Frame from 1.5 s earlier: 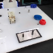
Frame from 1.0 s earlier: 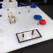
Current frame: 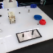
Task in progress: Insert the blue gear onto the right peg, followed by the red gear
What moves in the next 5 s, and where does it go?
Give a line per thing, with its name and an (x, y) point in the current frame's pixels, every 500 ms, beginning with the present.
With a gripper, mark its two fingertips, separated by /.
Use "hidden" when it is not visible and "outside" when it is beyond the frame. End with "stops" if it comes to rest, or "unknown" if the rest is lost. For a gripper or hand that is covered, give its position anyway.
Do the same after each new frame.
blue gear: (38, 17) (38, 17) (38, 17) (38, 17) (38, 17) (38, 17) (38, 17) (38, 17) (39, 17) (40, 16) (40, 14)
gripper: (44, 5)/outside (42, 11)/outside (38, 17)/(48, 15) (36, 18)/(47, 16) (35, 17)/(45, 16) (33, 16)/(43, 15) (33, 18)/(43, 16) (33, 18)/(44, 16) (36, 17)/(42, 17) (37, 16)/(44, 15) (36, 14)/(44, 13)

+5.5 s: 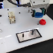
blue gear: (39, 15) (38, 20) (36, 24) (35, 28) (33, 30) (34, 30) (34, 29) stops
gripper: (34, 15)/(43, 14) (33, 19)/(43, 18) (32, 25)/(42, 23) (29, 29)/(39, 28) (28, 31)/(38, 29) (28, 31)/(38, 29) (28, 30)/(39, 28) (28, 30)/(38, 28) (28, 30)/(38, 29) (28, 30)/(39, 29) (28, 30)/(39, 28)

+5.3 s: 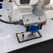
blue gear: (34, 29) (34, 29) (34, 30) (35, 30) (35, 30) (35, 30) (35, 30) (35, 30) (35, 29) (34, 31) (33, 32)
gripper: (28, 30)/(38, 28) (28, 30)/(38, 29) (28, 31)/(39, 29) (29, 32)/(39, 30) (29, 31)/(40, 29) (29, 31)/(39, 29) (29, 31)/(39, 29) (29, 31)/(39, 29) (29, 30)/(39, 28) (28, 32)/(38, 30) (28, 35)/(37, 33)

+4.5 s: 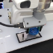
blue gear: (34, 31) (33, 32) (33, 33) (32, 34) stops
gripper: (28, 32)/(38, 30) (28, 35)/(37, 33) (28, 35)/(38, 33) (27, 31)/(41, 28) (29, 24)/(42, 22) (31, 19)/(43, 17) (33, 17)/(44, 15) (34, 18)/(45, 16) (34, 20)/(46, 18) (37, 23)/(48, 21) (38, 24)/(49, 22)

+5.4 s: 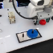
red gear: (43, 22) (43, 21) (43, 21) (43, 20) (42, 20) (41, 19) (39, 20) (38, 25) (36, 30) (36, 30) (36, 29)
gripper: (36, 23)/(47, 21) (36, 23)/(47, 21) (39, 23)/(45, 22) (41, 20)/(46, 19) (41, 17)/(47, 16) (38, 17)/(45, 16) (35, 21)/(42, 20) (33, 28)/(41, 27) (31, 31)/(38, 30) (31, 31)/(38, 30) (31, 30)/(38, 28)

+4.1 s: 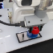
red gear: (35, 31) (36, 30) (36, 29) (36, 29) (35, 30) (35, 29) (35, 28) (35, 29) (35, 29) (35, 29) (34, 30)
gripper: (31, 31)/(38, 30) (31, 31)/(38, 30) (31, 29)/(39, 28) (31, 30)/(38, 29) (30, 31)/(37, 30) (30, 30)/(38, 29) (30, 29)/(38, 28) (30, 30)/(37, 29) (30, 30)/(37, 29) (30, 29)/(38, 28) (30, 31)/(37, 30)

